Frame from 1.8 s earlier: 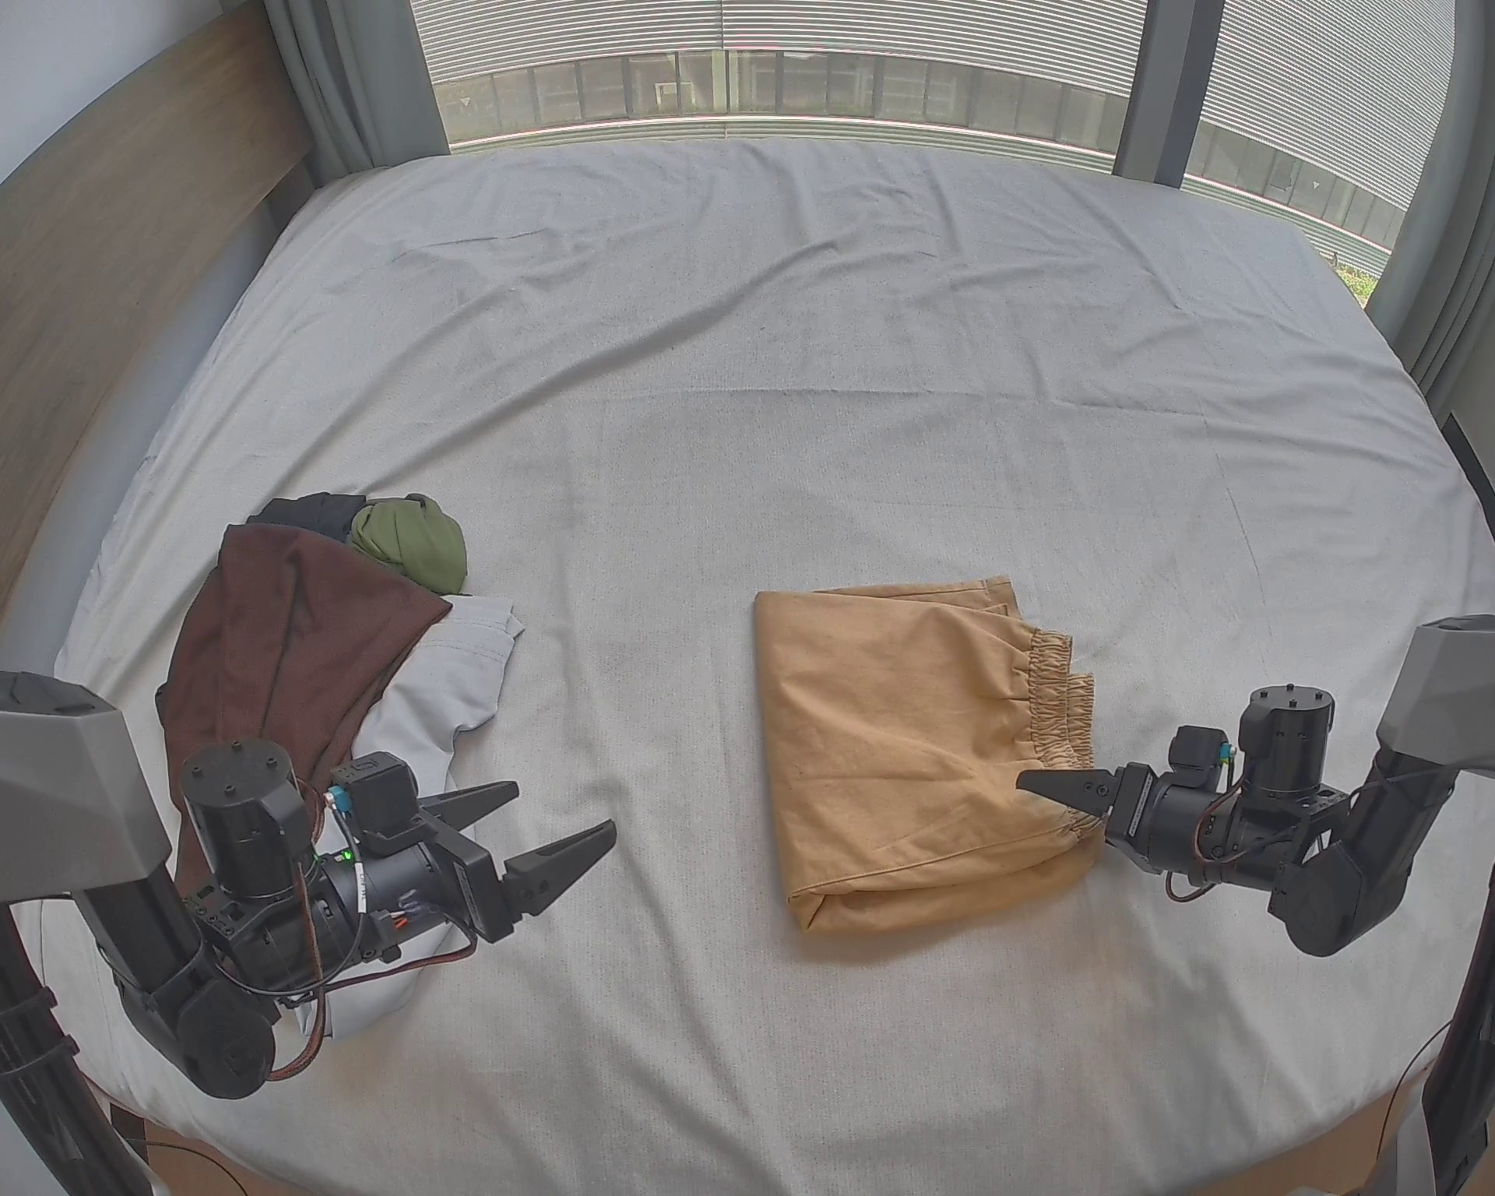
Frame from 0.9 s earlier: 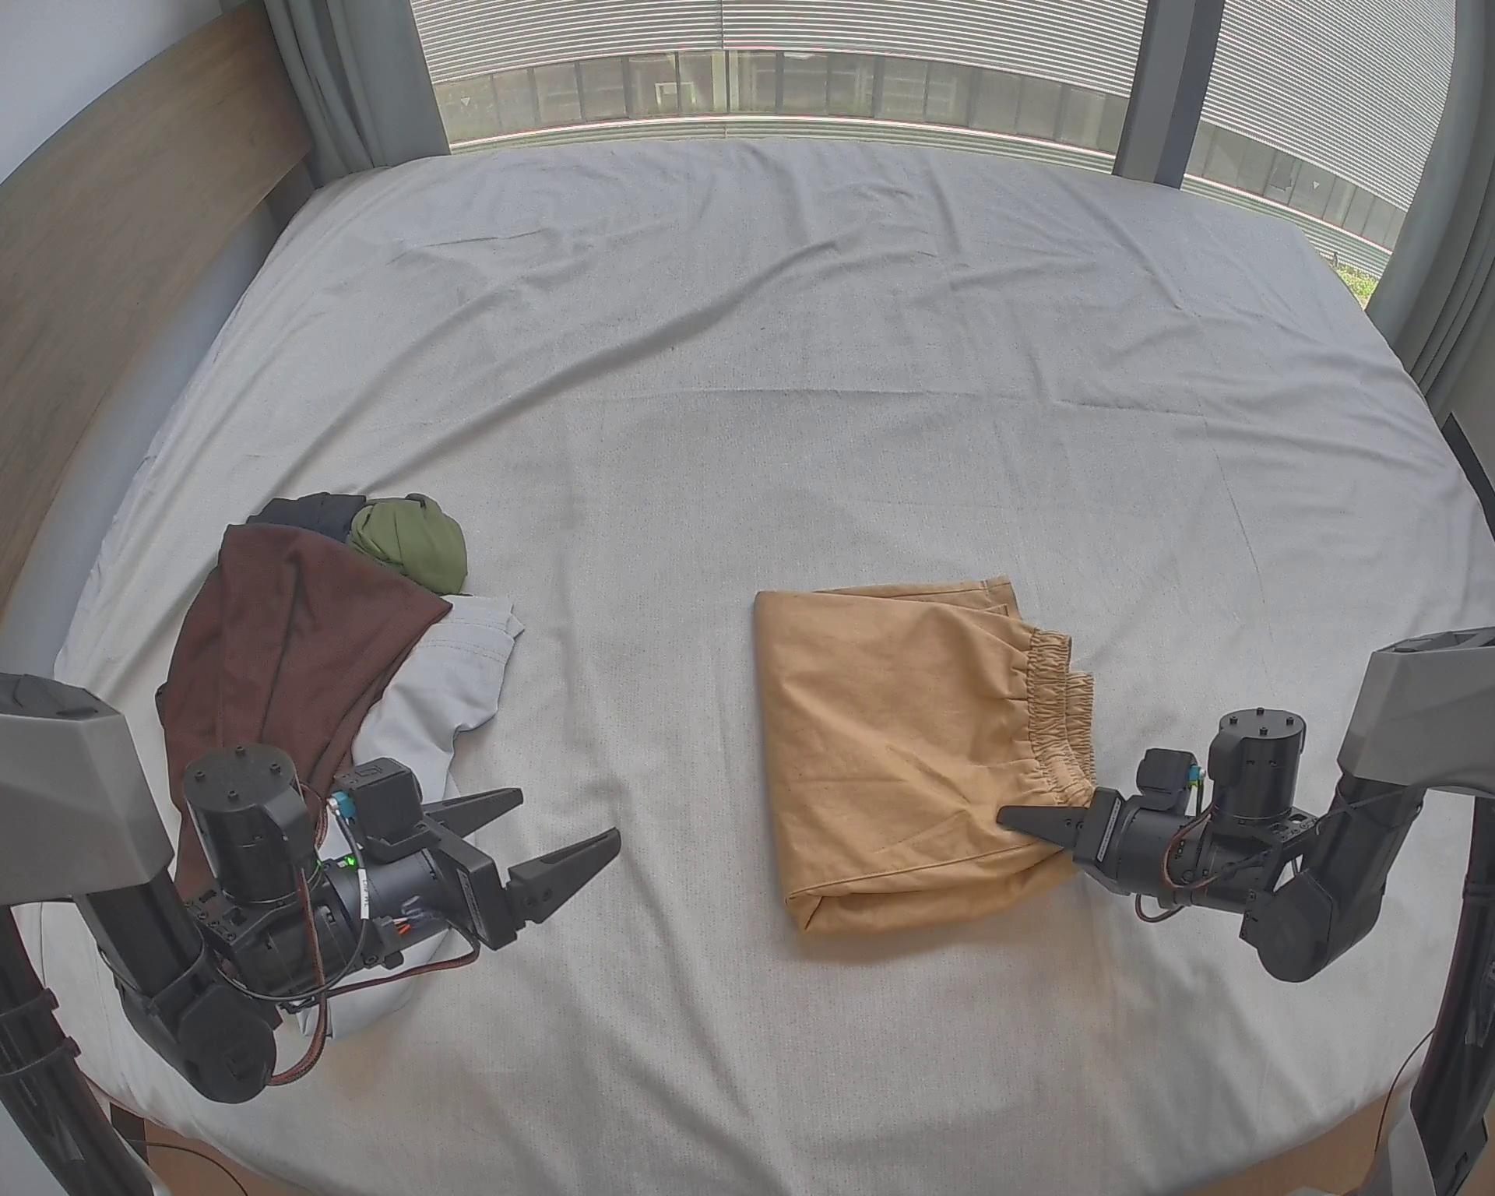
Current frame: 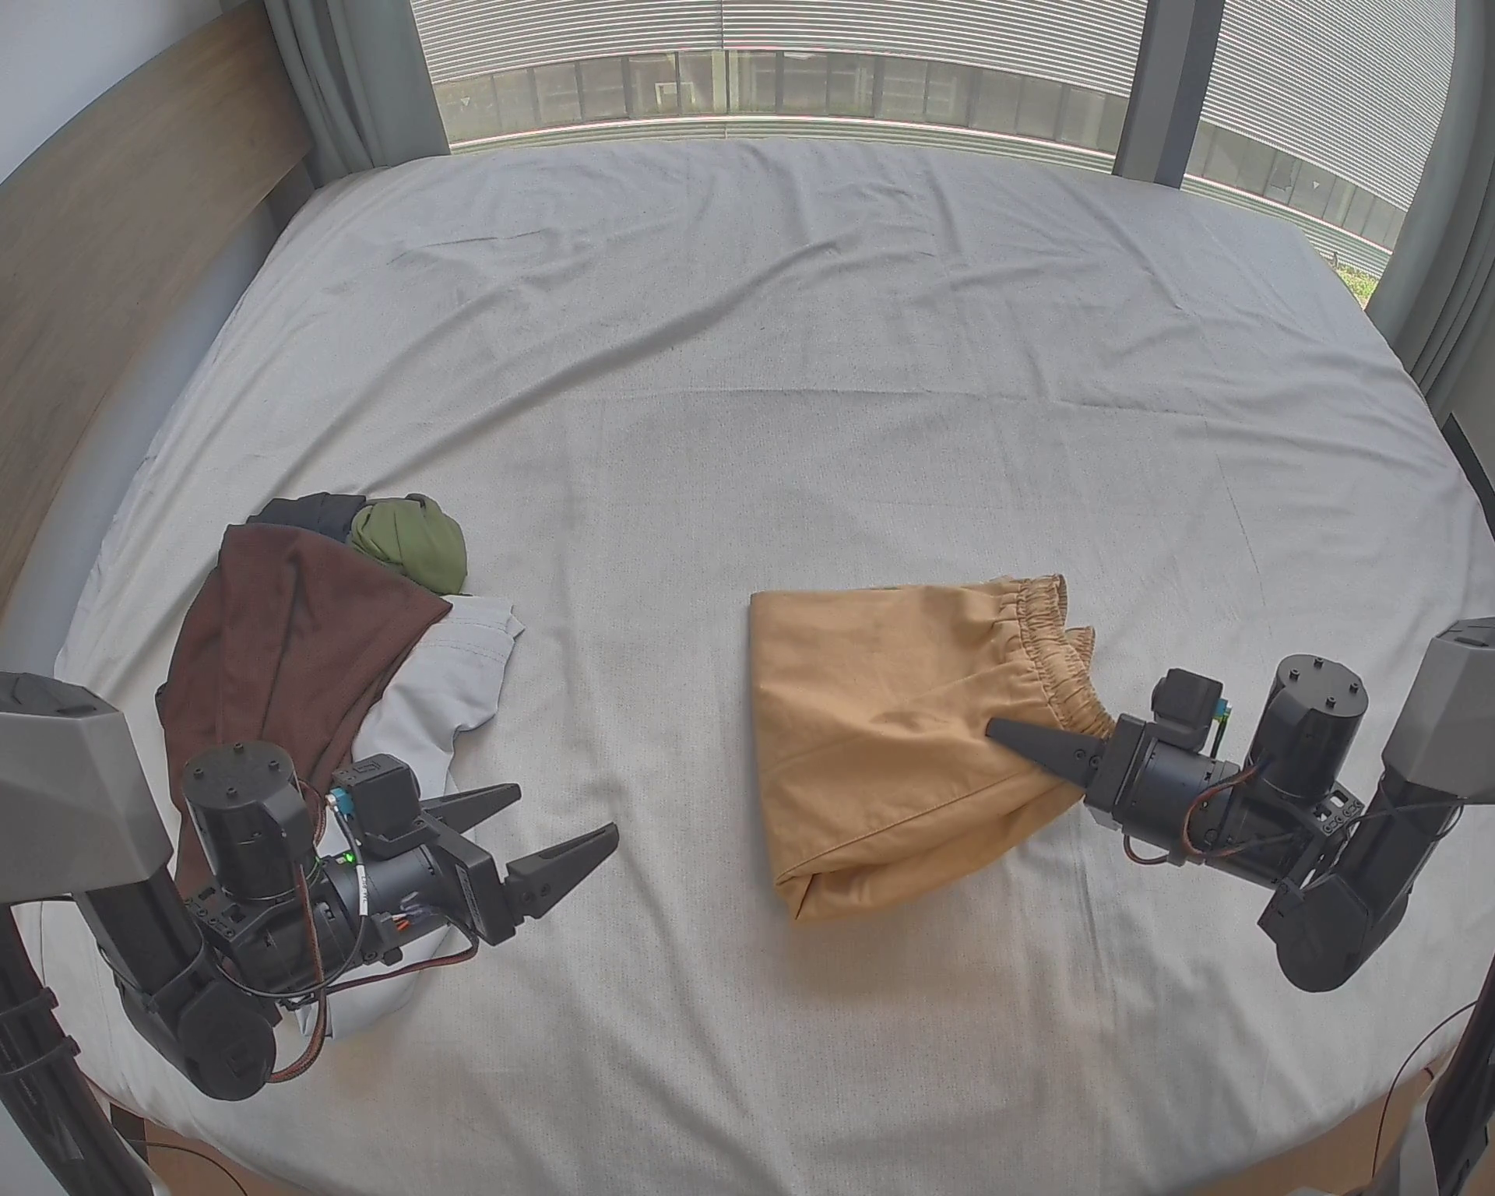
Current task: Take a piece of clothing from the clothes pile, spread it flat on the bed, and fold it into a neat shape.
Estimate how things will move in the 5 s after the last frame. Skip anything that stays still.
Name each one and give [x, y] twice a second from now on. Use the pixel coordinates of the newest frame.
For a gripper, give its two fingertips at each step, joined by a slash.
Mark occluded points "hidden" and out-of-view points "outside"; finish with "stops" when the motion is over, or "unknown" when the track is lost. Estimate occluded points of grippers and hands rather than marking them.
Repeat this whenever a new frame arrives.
folded tan trousers: [906, 734] [904, 702] [901, 670] [894, 632] [869, 566] [842, 508] [814, 477] [786, 445] [783, 533] [795, 563] [804, 568]
robot's right gripper: [994, 723]/[999, 728] [1000, 661]/[1004, 667] [982, 639]/[986, 644] [967, 554]/[970, 559] [935, 456]/[938, 463] [898, 424]/[902, 431] [863, 380]/[867, 388] [826, 345]/[831, 353] [839, 477]/[845, 482] [859, 549]/[865, 554] [862, 596]/[892, 610]

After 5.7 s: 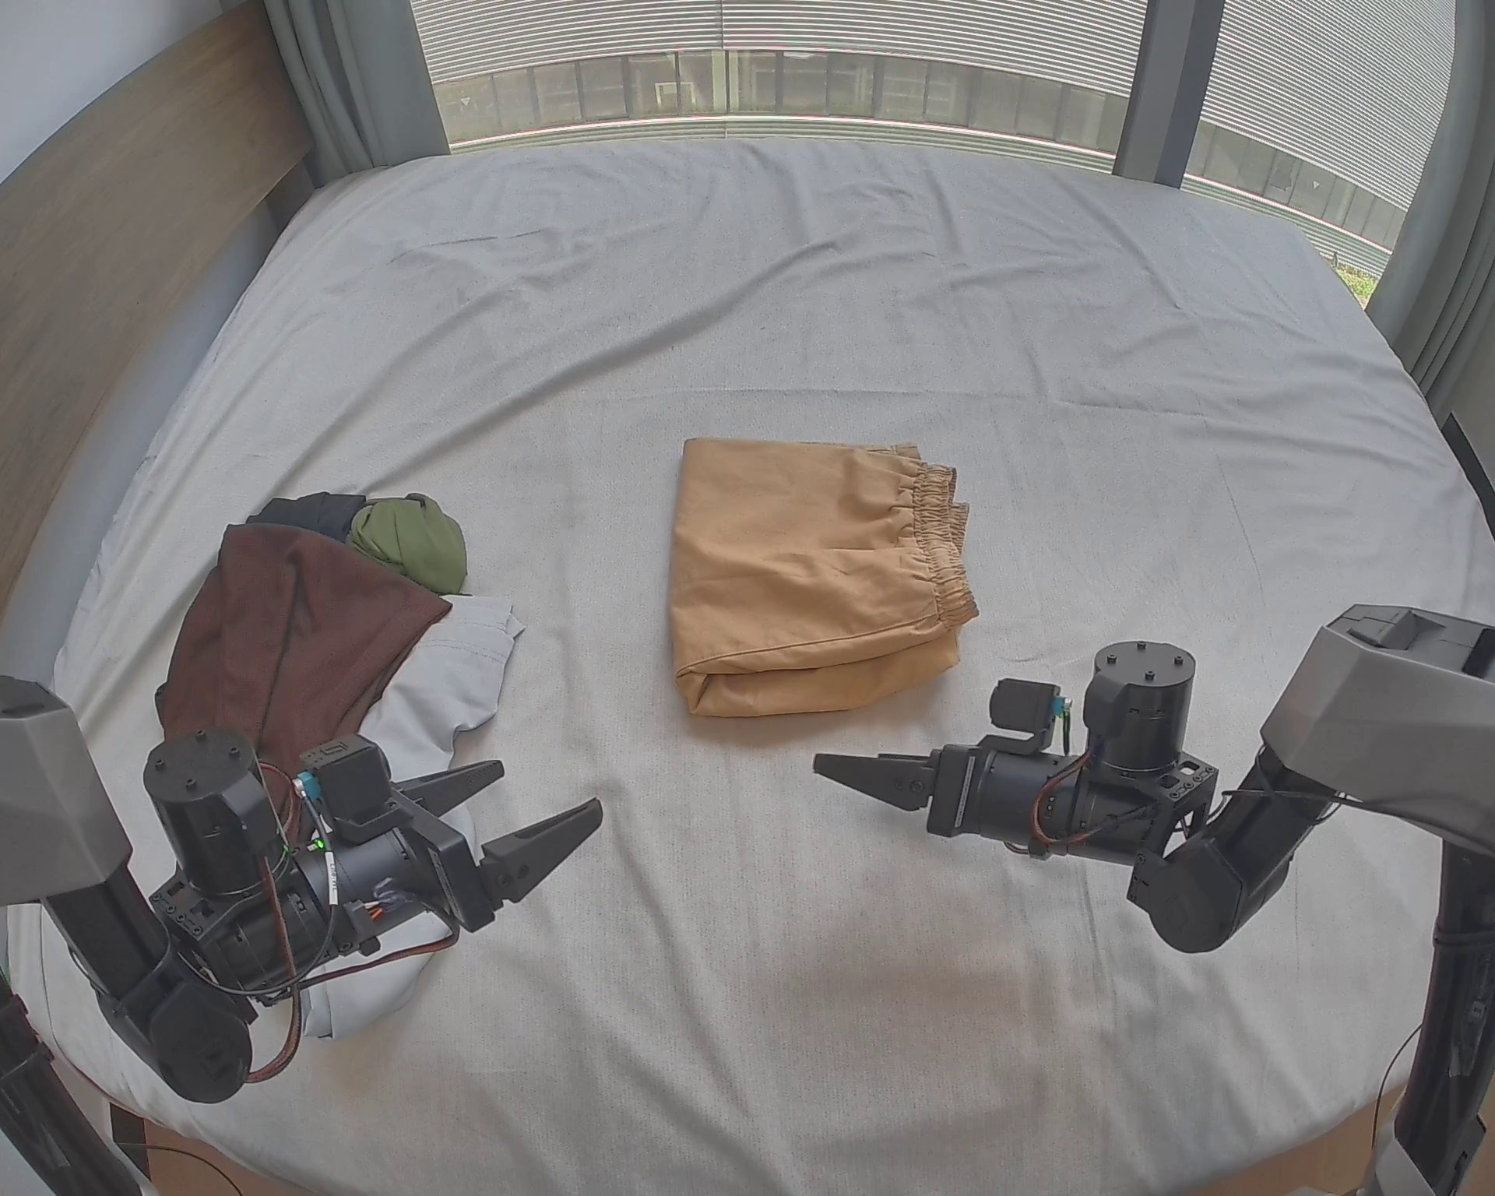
robot's left gripper: [500, 766]/[594, 808] [497, 765]/[590, 806] [497, 767]/[590, 808] [496, 764]/[588, 804] [490, 681]/[551, 711] [254, 668]/[267, 750] [141, 791]/[155, 891] [95, 958]/[159, 1062] [70, 993]/[168, 1059] stops
robot's right gripper: [823, 756]/[885, 754] [801, 524]/[852, 549] [844, 570]/[893, 594] [851, 608]/[900, 628] [1012, 516]/[1053, 526] [1333, 688]/[1347, 612] [1454, 908]/[1469, 782] [1456, 938]/outside [1446, 954]/outside [1423, 989]/[1490, 932] [1414, 996]/[1486, 939]

